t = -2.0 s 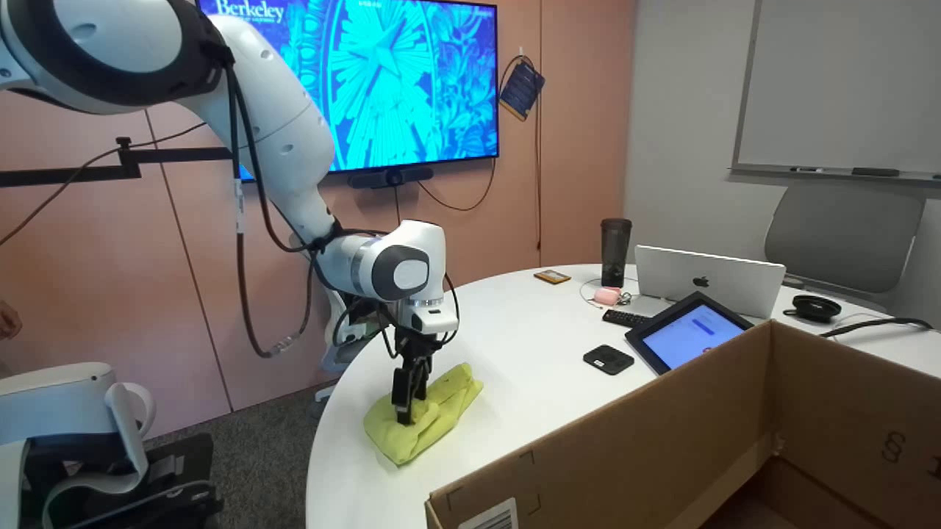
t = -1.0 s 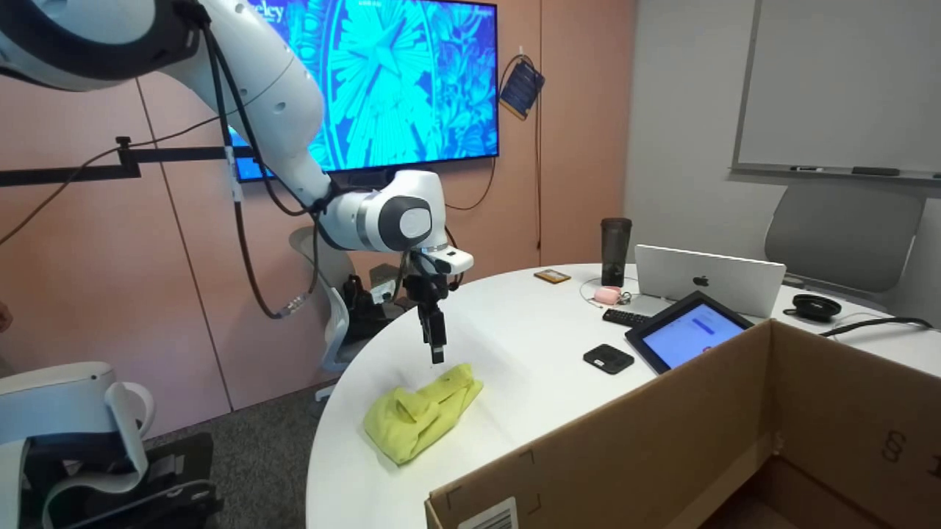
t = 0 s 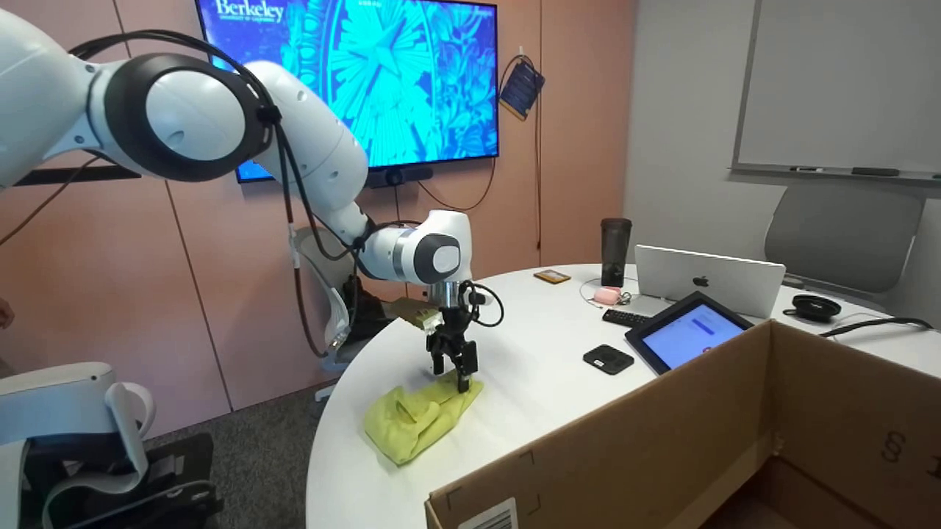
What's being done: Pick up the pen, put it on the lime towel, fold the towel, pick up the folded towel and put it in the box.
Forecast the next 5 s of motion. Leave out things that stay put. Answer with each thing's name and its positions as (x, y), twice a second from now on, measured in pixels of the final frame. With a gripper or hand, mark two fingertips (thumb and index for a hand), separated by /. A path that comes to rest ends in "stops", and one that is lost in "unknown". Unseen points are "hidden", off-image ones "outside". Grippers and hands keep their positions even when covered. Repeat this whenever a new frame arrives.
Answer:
lime towel: (421, 414) (421, 414) (421, 413) (422, 412) (416, 413) (406, 413) (406, 414) (390, 424) (376, 436) (434, 410) (462, 406)
human hand: (12, 316)/(4, 326) (14, 316)/(6, 326) (16, 317)/(7, 328) (20, 320)/(10, 332) (26, 323)/(16, 336) (31, 322)/(21, 334) stops
gripper: (463, 390)/(440, 374) (464, 394)/(442, 380) (461, 390)/(452, 384) (460, 388)/(459, 387) (453, 385)/(452, 384) (440, 382)/(440, 381) (440, 382)/(441, 381) (416, 395)/(418, 395) (415, 409)/(417, 408) (472, 386)/(474, 386) (498, 390)/(499, 390)

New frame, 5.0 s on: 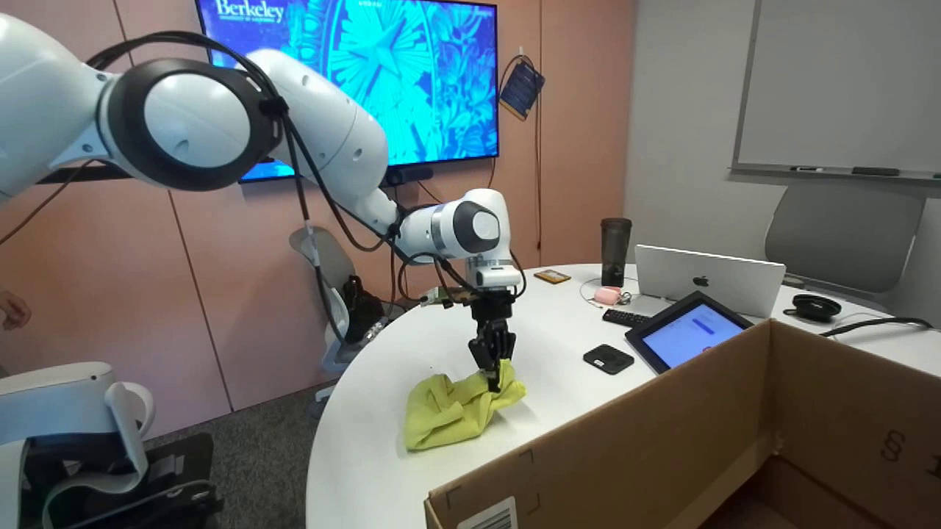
lime towel: (462, 406) (444, 402) (426, 401) (399, 409) (384, 397) (395, 386) (431, 370) (461, 366) (485, 369) (481, 366) (464, 361)
gripper: (498, 390)/(499, 390) (484, 386)/(485, 386) (448, 375)/(450, 375) (414, 393)/(416, 394) (395, 389)/(396, 389) (407, 378)/(408, 378) (456, 362)/(458, 362) (487, 358)/(489, 357) (512, 361)/(514, 360) (494, 349)/(496, 348) (454, 334)/(456, 333)

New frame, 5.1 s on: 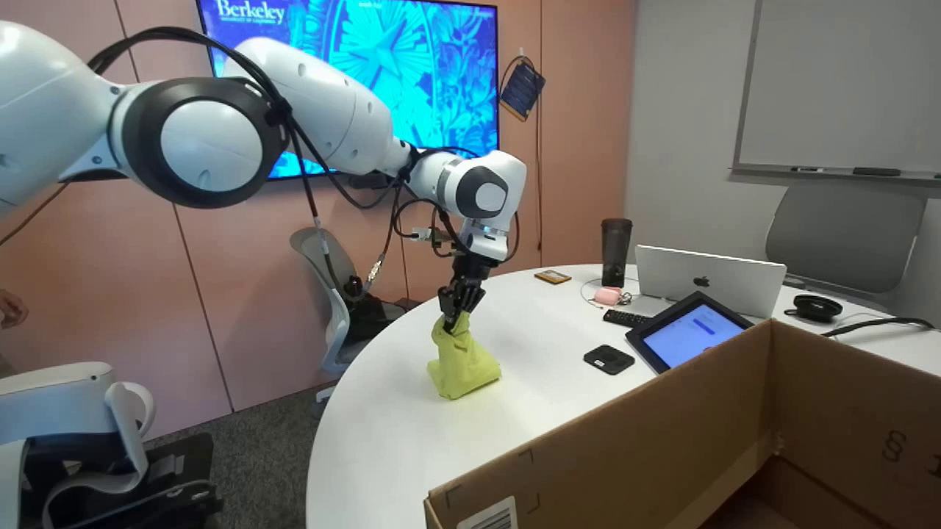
lime towel: (462, 360) (451, 363) (441, 364) (436, 364) (434, 364) (433, 364) (432, 365) (433, 366) (441, 370) (463, 339) (484, 308)
gripper: (450, 334)/(451, 333) (429, 346)/(431, 345) (418, 348)/(427, 342) (411, 319)/(422, 305) (424, 342)/(433, 328) (436, 380)/(442, 361) (430, 397)/(436, 376) (429, 403)/(435, 386) (440, 395)/(441, 391) (461, 371)/(461, 371) (487, 324)/(487, 324)

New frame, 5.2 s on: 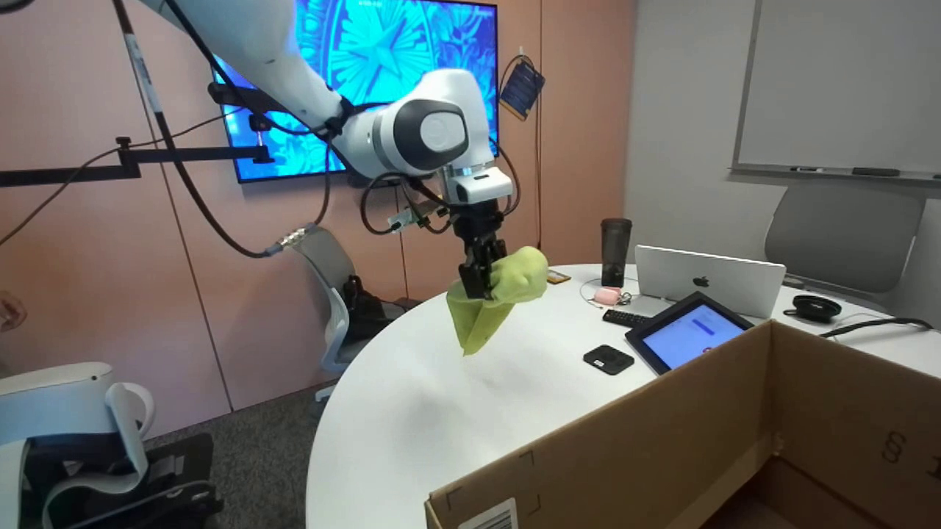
lime towel: (493, 295) (561, 277) (633, 263) (725, 278) (825, 313) (864, 408) (850, 507) hidden hidden hidden hidden
human hand: (24, 314)/(13, 326) outside outside (28, 337)/(15, 354) (25, 350)/(13, 366) outside outside outside outside outside outside
gripper: (495, 303)/(495, 303) (528, 272)/(528, 272) (606, 284)/(606, 284) (674, 307)/(674, 307) (763, 338)/(763, 338) (851, 438)/(851, 438) outside outside outside outside outside

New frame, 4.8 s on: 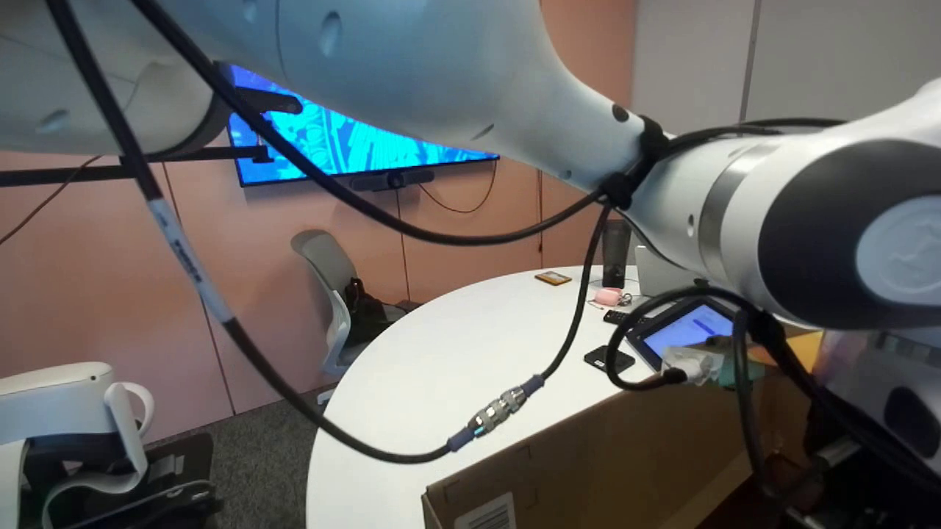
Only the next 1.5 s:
gripper: outside (777, 477)/(821, 429) (707, 280)/(716, 252) (579, 142)/(574, 141)

